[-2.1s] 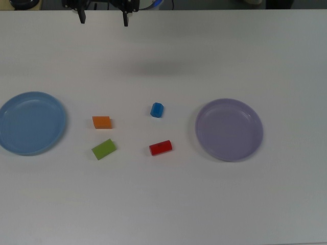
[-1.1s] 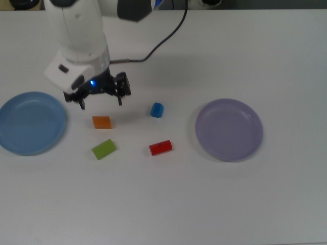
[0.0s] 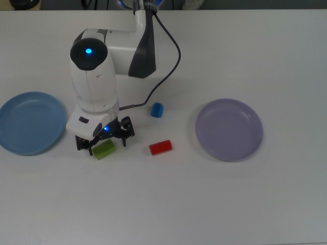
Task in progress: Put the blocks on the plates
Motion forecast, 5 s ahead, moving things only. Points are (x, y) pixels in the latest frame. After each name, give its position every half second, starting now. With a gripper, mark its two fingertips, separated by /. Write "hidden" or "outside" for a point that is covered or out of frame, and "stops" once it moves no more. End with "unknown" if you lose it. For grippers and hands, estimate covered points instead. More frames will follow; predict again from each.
green rectangular block: (104, 150) (103, 150) (94, 149) (47, 132) (25, 125) (27, 136) stops
orange block: hidden hidden (102, 122) (102, 122) (102, 122) (102, 122) (102, 122) (102, 122) (102, 122) (75, 120) (45, 114)
gripper: (92, 153)/(123, 145) (88, 155)/(116, 148) (89, 156)/(110, 150) (34, 134)/(60, 132) (10, 127)/(34, 127) (8, 127)/(39, 127) (37, 119)/(71, 121) (85, 117)/(115, 118) (92, 123)/(112, 124) (67, 121)/(85, 122) (33, 113)/(51, 115)

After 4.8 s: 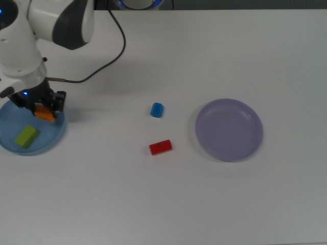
red cylinder block: (160, 148) (160, 148) (160, 148) (160, 148) (160, 148) (160, 148) (161, 148) (178, 145) (213, 137) (227, 137) (234, 136)
gripper: (38, 114)/(56, 115) (37, 115)/(54, 117) (26, 117)/(54, 119) (76, 131)/(109, 128) (128, 137)/(158, 128) (149, 149)/(176, 139) (150, 150)/(170, 143) (154, 150)/(175, 144) (204, 139)/(224, 132) (225, 136)/(244, 130) (216, 138)/(243, 129)

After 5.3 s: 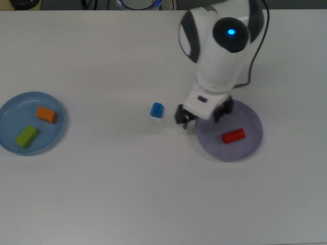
small blue block: (157, 110) (157, 110) (157, 110) (157, 110) (157, 110) (160, 111) (197, 110) (218, 114) (222, 115) stops
gripper: (188, 128)/(217, 122) (143, 102)/(173, 104) (141, 109)/(168, 115) (147, 112)/(166, 116) (150, 112)/(163, 115) (151, 113)/(163, 116) (192, 112)/(206, 113) (208, 125)/(228, 124) (196, 120)/(228, 119) (138, 70)/(172, 73) (112, 37)/(148, 43)

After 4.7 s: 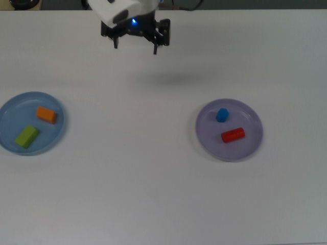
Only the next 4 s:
gripper: (119, 47)/(154, 52) (107, 32)/(144, 38) (97, 25)/(137, 31) (87, 20)/(126, 24) (92, 16)/(131, 18) (97, 18)/(137, 19) (97, 25)/(137, 26) (97, 27)/(137, 28) (96, 27)/(136, 29)

